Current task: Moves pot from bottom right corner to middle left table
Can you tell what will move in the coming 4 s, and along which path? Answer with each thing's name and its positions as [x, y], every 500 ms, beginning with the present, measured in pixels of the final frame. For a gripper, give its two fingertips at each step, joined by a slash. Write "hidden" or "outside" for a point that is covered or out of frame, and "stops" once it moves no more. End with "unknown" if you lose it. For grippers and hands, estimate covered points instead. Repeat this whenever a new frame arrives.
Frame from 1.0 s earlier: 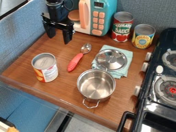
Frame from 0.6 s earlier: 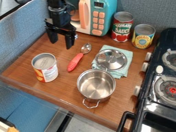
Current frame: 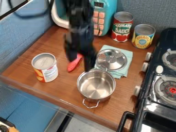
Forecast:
steel pot with two handles: [96, 86] [95, 86] [94, 87] [95, 90] [94, 80] [87, 62] [77, 54] [66, 47] [60, 42]
black robot gripper: [71, 61]/[87, 71] [65, 78]/[81, 88] [66, 84]/[83, 93] [72, 87]/[81, 91] [75, 76]/[79, 78] [69, 59]/[72, 61] [60, 52]/[63, 53] [50, 45]/[53, 46] [45, 41]/[48, 42]

